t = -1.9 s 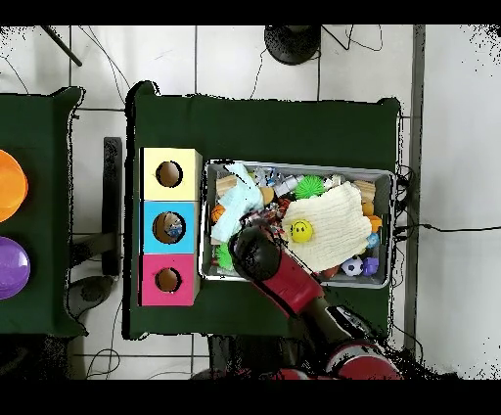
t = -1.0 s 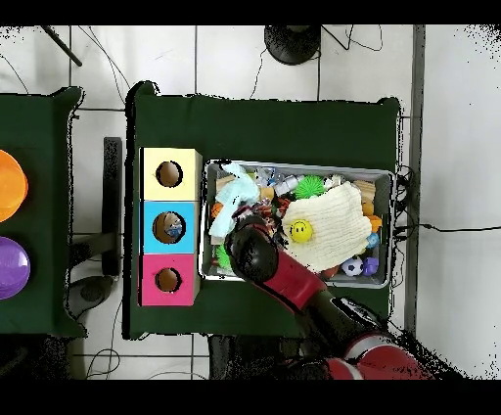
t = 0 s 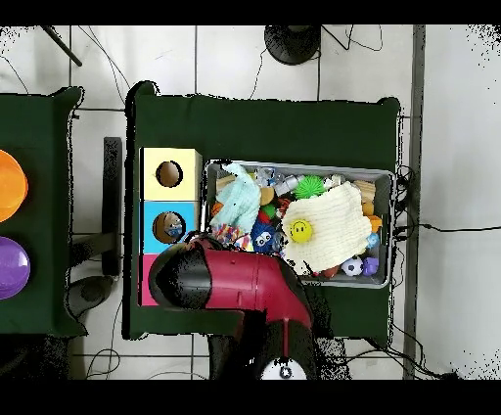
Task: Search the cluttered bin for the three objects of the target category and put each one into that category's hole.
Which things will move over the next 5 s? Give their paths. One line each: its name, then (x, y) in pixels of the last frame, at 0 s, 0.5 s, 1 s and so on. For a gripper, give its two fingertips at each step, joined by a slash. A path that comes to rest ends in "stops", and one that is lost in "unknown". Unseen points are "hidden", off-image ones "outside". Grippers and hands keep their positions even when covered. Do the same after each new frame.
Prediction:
gripper: (215, 237)/(232, 243) (259, 226)/(277, 233) (278, 204)/(297, 203) (262, 203)/(278, 196) (245, 207)/(259, 198) (235, 207)/(249, 197) (238, 206)/(250, 196) (242, 206)/(254, 196) (243, 194)/(254, 183) (242, 180)/(254, 170) (242, 173)/(254, 163)

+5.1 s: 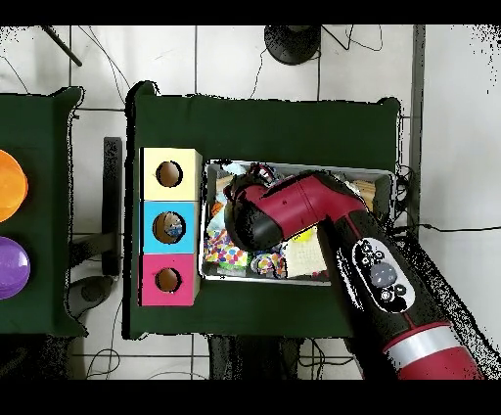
gripper: (241, 172)/(253, 161) (238, 167)/(249, 155) (242, 174)/(252, 162) (260, 178)/(270, 167) (272, 184)/(282, 174) (273, 184)/(284, 174) (271, 184)/(282, 175) (269, 186)/(280, 176) (264, 188)/(275, 178) (255, 188)/(265, 177) (247, 186)/(254, 175)

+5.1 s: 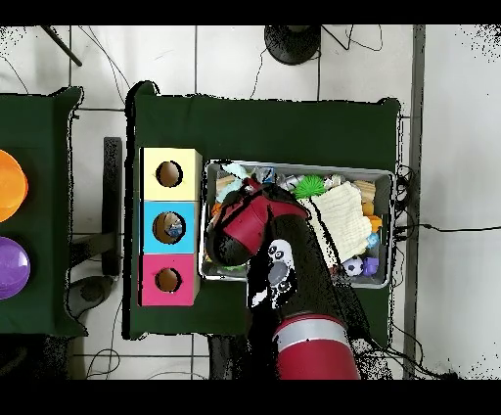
gripper: (249, 186)/(256, 174) (259, 183)/(266, 171) (266, 184)/(273, 172) (262, 183)/(267, 171) (263, 182)/(267, 170) (263, 182)/(266, 170) (273, 180)/(277, 168) (294, 178)/(300, 168) (304, 177)/(312, 167) (321, 181)/(335, 177) (308, 206)/(323, 208)

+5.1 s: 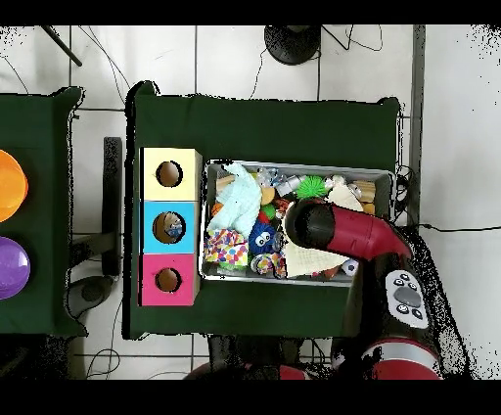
gripper: (313, 203)/(328, 204) (277, 212)/(292, 216) (261, 204)/(275, 210) (254, 197)/(267, 207) (248, 199)/(260, 209) (250, 202)/(261, 212) (260, 204)/(271, 215) (270, 205)/(281, 216) (276, 201)/(286, 212) (268, 200)/(277, 211) (254, 197)/(264, 208)

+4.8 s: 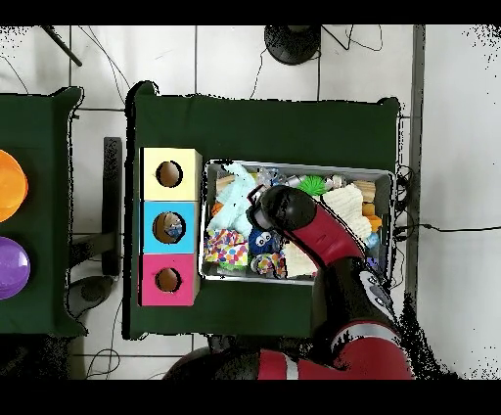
translucent bluish toy: (268, 178) (268, 178) (276, 177) (283, 177) (287, 177) (290, 176) (288, 176) (283, 171) (283, 171) (262, 177) (237, 199)
gripper: (257, 197)/(266, 208) (255, 192)/(265, 203) (269, 175)/(278, 186) (278, 173)/(287, 185) (285, 180)/(287, 183) (287, 180)/(289, 183) (284, 180)/(287, 182) (280, 175)/(283, 177) (281, 174)/(284, 177) (255, 183)/(259, 186) (230, 201)/(234, 204)

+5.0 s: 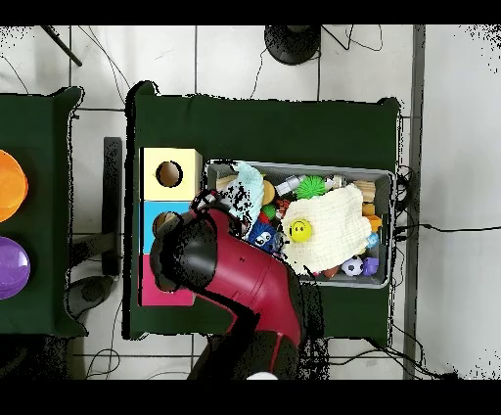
translucent bluish toy: (237, 199) (222, 225) (217, 244) (212, 260) (189, 266) (186, 265) (189, 252) (183, 246) (177, 247) (180, 246) (181, 243)
gripper: (230, 201)/(234, 204) (215, 227)/(218, 230) (214, 246)/(217, 249) (207, 260)/(209, 264) (185, 264)/(187, 268) (183, 265)/(185, 269) (188, 250)/(190, 254) (176, 245)/(178, 249) (170, 246)/(171, 250) (175, 244)/(176, 248) (175, 240)/(176, 244)

